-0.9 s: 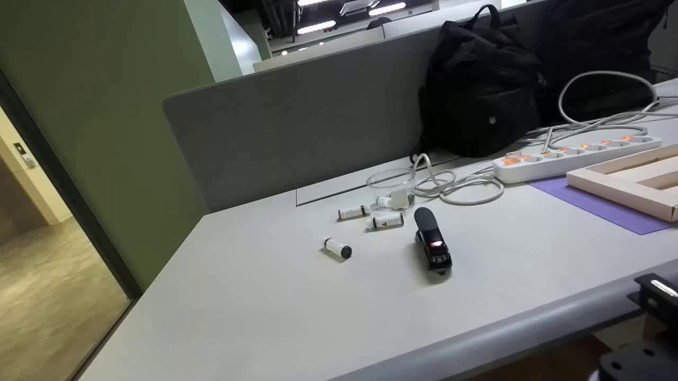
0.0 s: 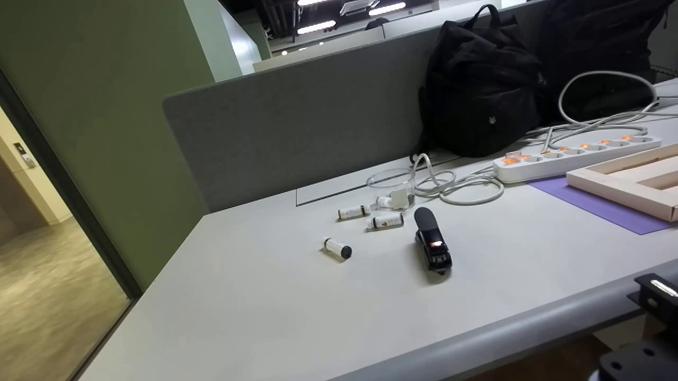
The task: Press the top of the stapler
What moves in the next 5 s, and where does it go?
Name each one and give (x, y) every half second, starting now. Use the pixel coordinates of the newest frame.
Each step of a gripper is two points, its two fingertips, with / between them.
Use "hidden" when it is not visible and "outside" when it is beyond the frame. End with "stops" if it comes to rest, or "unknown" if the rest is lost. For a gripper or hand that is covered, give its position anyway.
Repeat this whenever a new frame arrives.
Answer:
black robot gripper: outside outside (497, 28)/(523, 13) (485, 47)/(508, 34) (466, 78)/(482, 70) (447, 110)/(455, 106) (427, 131)/(433, 129) (416, 187)/(420, 185) (409, 202)/(413, 201) (415, 199)/(420, 198) (415, 197)/(420, 196)

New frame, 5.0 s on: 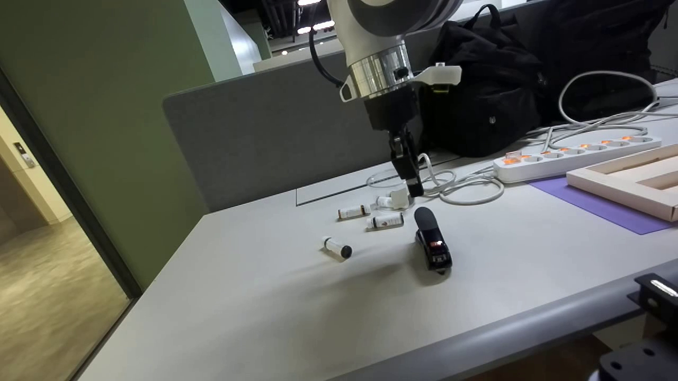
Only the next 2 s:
black robot gripper: (415, 197)/(420, 196) (420, 212)/(424, 211) (420, 217)/(424, 216) (424, 221)/(429, 219) (426, 225)/(430, 223)

